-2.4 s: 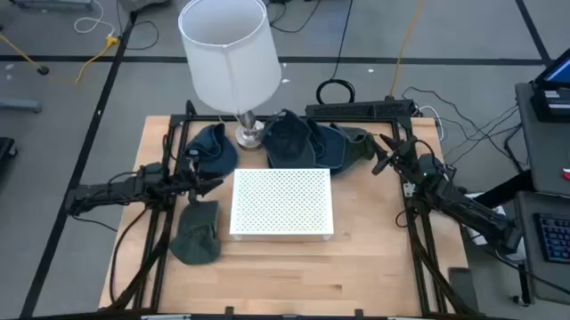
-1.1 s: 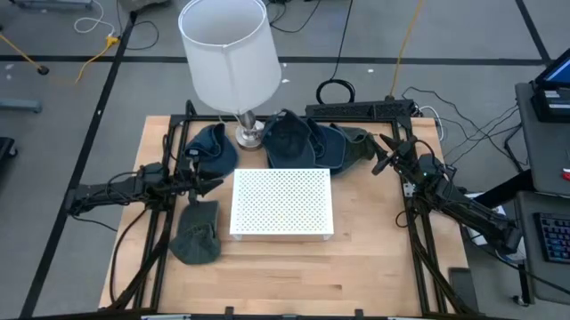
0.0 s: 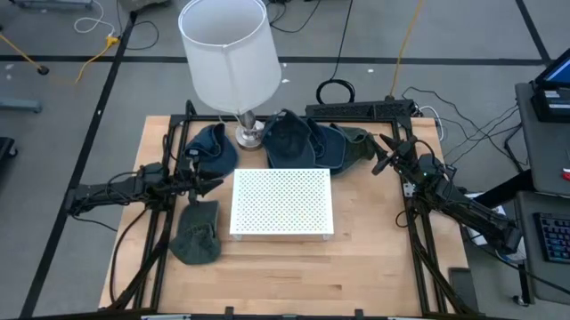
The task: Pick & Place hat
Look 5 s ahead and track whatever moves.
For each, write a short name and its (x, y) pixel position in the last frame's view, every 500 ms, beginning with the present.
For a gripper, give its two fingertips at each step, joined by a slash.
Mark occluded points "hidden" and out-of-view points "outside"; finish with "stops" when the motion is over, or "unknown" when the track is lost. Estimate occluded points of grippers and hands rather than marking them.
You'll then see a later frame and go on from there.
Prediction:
robot's left gripper: (223, 175)/(223, 182) (223, 175)/(223, 182) (218, 173)/(217, 180) (210, 161)/(210, 168) (217, 157)/(218, 163) (217, 157)/(218, 163) (216, 164)/(215, 170) (203, 161)/(207, 162) (186, 184)/(194, 183) (181, 200)/(190, 199) (193, 199)/(203, 197)
robot's right gripper: (371, 144)/(377, 139) (371, 144)/(377, 139) (371, 144)/(377, 139) (371, 144)/(377, 139) (369, 144)/(374, 137) (377, 129)/(382, 124) (364, 131)/(365, 126) (357, 118)/(356, 111) (353, 116)/(349, 108) stops

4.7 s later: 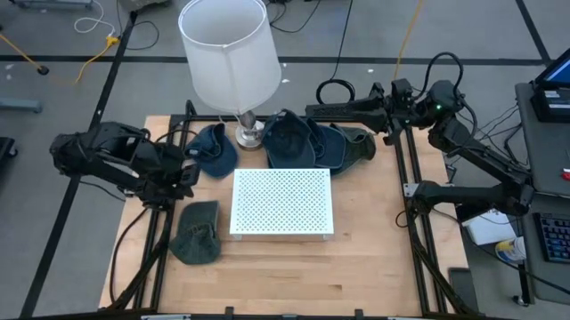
dark green cap: (196, 234) (196, 234) (196, 234) (196, 234) (196, 234) (196, 234) (196, 234) (196, 233) (198, 229) (200, 226) (209, 224)
robot's left gripper: (184, 198)/(193, 196) (199, 199)/(209, 198) (195, 212)/(206, 210) (195, 218)/(213, 215) (202, 224)/(217, 222) (202, 223)/(217, 221) (206, 224)/(212, 223) (211, 223)/(211, 223) (210, 220)/(210, 220) (202, 211)/(202, 211) (203, 215)/(203, 215)

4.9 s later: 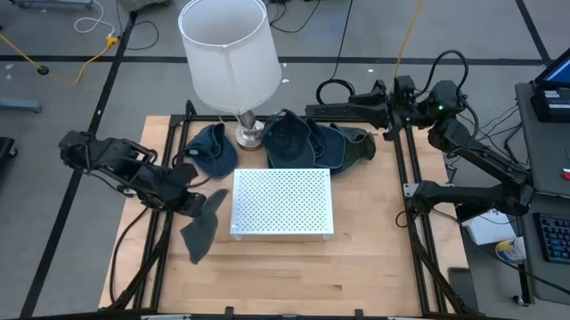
dark green cap: (203, 225) (234, 222) (263, 166) (268, 158) (274, 150) (280, 145) (289, 153) (308, 157) (314, 163) (322, 169) (352, 175)
robot's left gripper: (200, 214)/(201, 214) (225, 210)/(225, 210) (242, 166)/(242, 166) (250, 157)/(250, 158) (253, 172)/(253, 173) (242, 178)/(242, 178) (246, 181)/(246, 182) (267, 181)/(267, 182) (270, 183)/(270, 184) (270, 182)/(270, 188) (270, 178)/(271, 182)
robot's right gripper: (351, 106)/(349, 99) (354, 123)/(349, 115) (356, 126)/(350, 121) (355, 124)/(349, 120) (351, 136)/(339, 125) (338, 164)/(320, 148) (330, 175)/(310, 160) (332, 185)/(313, 171) (329, 191)/(324, 187) (350, 192)/(350, 192) (363, 179)/(362, 178)

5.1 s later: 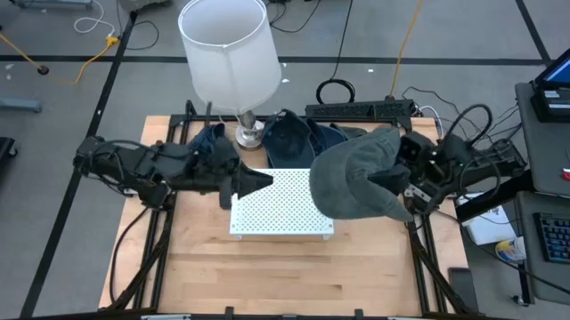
dark green cap: (358, 176) (358, 174) (352, 177) (346, 183) (340, 187) (335, 193) (315, 194) (282, 191) (270, 182) (264, 187) (260, 195)
robot's left gripper: (272, 179)/(272, 181) (274, 178)/(274, 178) (289, 190)/(290, 188) (307, 194)/(308, 190) (308, 192)/(307, 190) (305, 196)/(305, 196) (276, 192)/(276, 192) (244, 187)/(244, 187) (236, 179)/(236, 179) (233, 183)/(233, 183) (233, 193)/(232, 193)
robot's right gripper: (368, 176)/(368, 176) (366, 178)/(365, 178) (356, 183)/(355, 182) (353, 190)/(352, 190) (350, 192)/(349, 191) (358, 210)/(349, 202) (379, 193)/(368, 177) (388, 181)/(378, 164) (367, 185)/(360, 166) (367, 183)/(360, 165) (364, 180)/(359, 162)

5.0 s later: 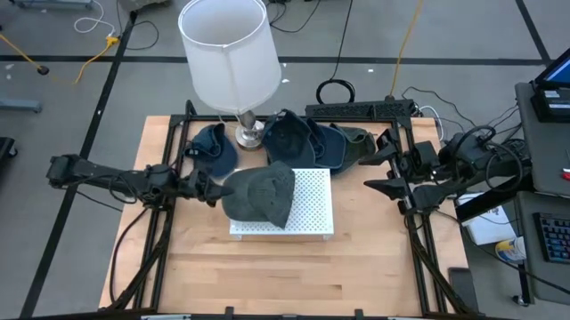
robot's left gripper: (233, 193)/(232, 193) (231, 199)/(231, 198) (233, 194)/(232, 192) (234, 194)/(231, 188) (234, 199)/(233, 194) (235, 199)/(234, 195) (229, 202)/(230, 198) (211, 193)/(214, 190) (200, 190)/(207, 189) (188, 185)/(197, 185) (189, 180)/(197, 176)
robot's right gripper: (364, 180)/(359, 162) (355, 180)/(351, 163) (353, 182)/(348, 164) stops

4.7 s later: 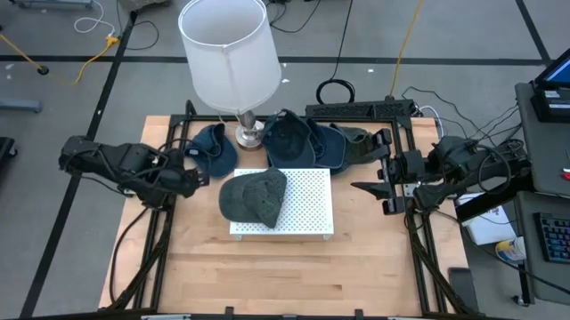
navy blue cap: (212, 151) (212, 151) (212, 151) (212, 151) (212, 151) (214, 150) (212, 146) (208, 141) (209, 138) (221, 148) (239, 170)
robot's left gripper: (188, 184)/(197, 183) (189, 177)/(197, 173) (182, 174)/(189, 168) (187, 168)/(192, 161) (197, 173)/(202, 166) (204, 175)/(209, 170) (208, 169)/(208, 169) (200, 157)/(201, 156) (195, 150)/(195, 150) (204, 160)/(204, 160) (216, 179)/(216, 179)
robot's right gripper: (352, 183)/(349, 164) (348, 177)/(347, 157) (347, 176)/(346, 157) (342, 166)/(342, 148) (340, 162)/(341, 144) (339, 163)/(340, 145) (340, 163)/(340, 145) (340, 163)/(340, 145) (340, 163)/(340, 146) (329, 177)/(328, 160) (322, 204)/(317, 187)

